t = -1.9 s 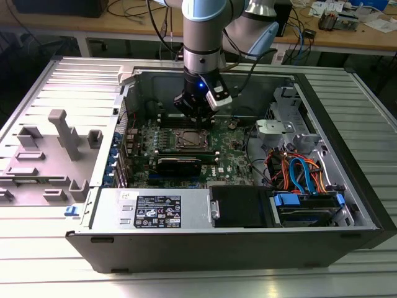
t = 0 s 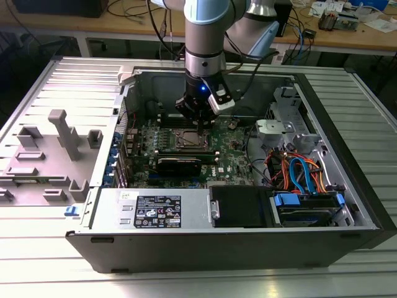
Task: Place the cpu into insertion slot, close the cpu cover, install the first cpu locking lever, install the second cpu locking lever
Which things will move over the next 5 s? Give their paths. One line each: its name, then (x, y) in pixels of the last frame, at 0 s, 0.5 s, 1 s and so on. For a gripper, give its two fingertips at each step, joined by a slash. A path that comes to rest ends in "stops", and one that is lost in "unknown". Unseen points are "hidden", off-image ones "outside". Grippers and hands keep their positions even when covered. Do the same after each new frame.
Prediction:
gripper: (200, 130)/(200, 130) (201, 133)/(200, 133) (201, 136)/(200, 136) (200, 135)/(200, 135) (200, 135)/(200, 135) (201, 138)/(200, 138) stops

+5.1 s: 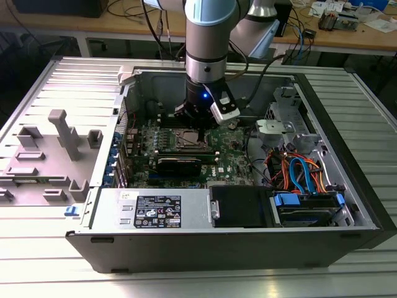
gripper: (201, 139)/(201, 139) (201, 140)/(201, 140) (202, 144)/(201, 144) (202, 144)/(201, 144) (202, 144)/(201, 144) (202, 144)/(201, 144) (200, 144)/(200, 144) (197, 146)/(197, 146) (193, 146)/(193, 146) stops

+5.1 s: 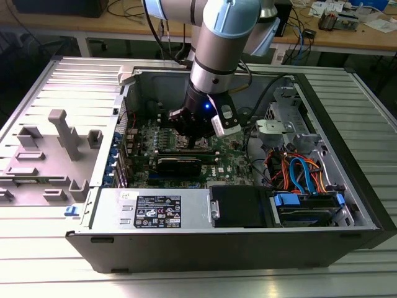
gripper: (191, 146)/(191, 146) (191, 146)/(191, 146) (191, 146)/(191, 146) (189, 146)/(188, 146) (186, 145)/(186, 145) (185, 147)/(185, 147) (184, 147)/(184, 147) (184, 141)/(183, 141) (184, 135)/(184, 135) (187, 138)/(187, 138) (187, 140)/(186, 140)

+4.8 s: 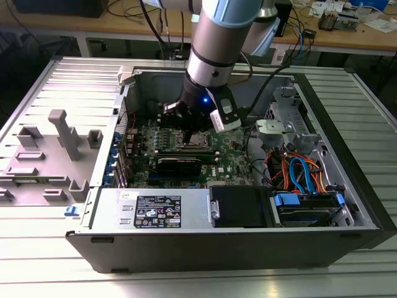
gripper: (187, 139)/(186, 139) (186, 142)/(186, 142) (185, 143)/(185, 143) (183, 144)/(183, 144) (181, 146)/(181, 146) (180, 148)/(180, 148) (179, 148)/(179, 148) stops

